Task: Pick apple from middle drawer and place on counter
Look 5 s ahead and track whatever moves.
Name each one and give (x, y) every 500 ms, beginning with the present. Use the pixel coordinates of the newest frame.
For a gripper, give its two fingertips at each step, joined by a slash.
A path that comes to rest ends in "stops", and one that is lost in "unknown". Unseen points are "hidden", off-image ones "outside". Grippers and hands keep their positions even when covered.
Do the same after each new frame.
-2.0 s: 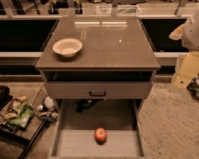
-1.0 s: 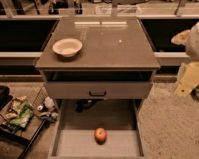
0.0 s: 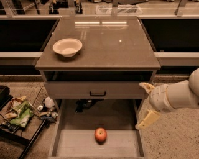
robot gripper: (136, 128)/(140, 84) (128, 123)/(136, 83) (127, 120)/(136, 81) (120, 126)/(127, 89) (110, 133)/(115, 98) (103, 138)/(106, 105) (99, 141)/(101, 109) (100, 145)/(100, 114) (99, 149)/(98, 120) (97, 150)/(96, 124) (95, 149)/(93, 127)

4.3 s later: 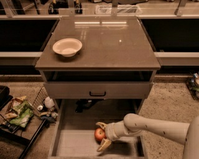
red apple: (100, 135) (99, 136) (97, 136) (99, 132) (113, 117) (124, 96) (129, 75) (131, 53) (131, 39) (120, 44) (113, 47)
robot gripper: (97, 151)/(96, 124) (95, 149)/(94, 126) (93, 147)/(92, 128) (95, 142)/(94, 125) (106, 125)/(107, 108) (117, 104)/(117, 88) (122, 80)/(123, 67) (123, 56)/(126, 44) (122, 42)/(127, 30) (111, 48)/(117, 36) (104, 52)/(111, 39)

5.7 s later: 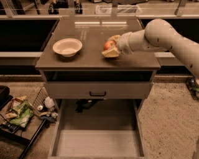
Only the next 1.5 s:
red apple: (111, 48) (109, 48) (105, 50) (104, 50)
robot gripper: (102, 53)/(108, 40) (102, 56)/(110, 38) (102, 65)/(115, 34) (102, 61)/(117, 31)

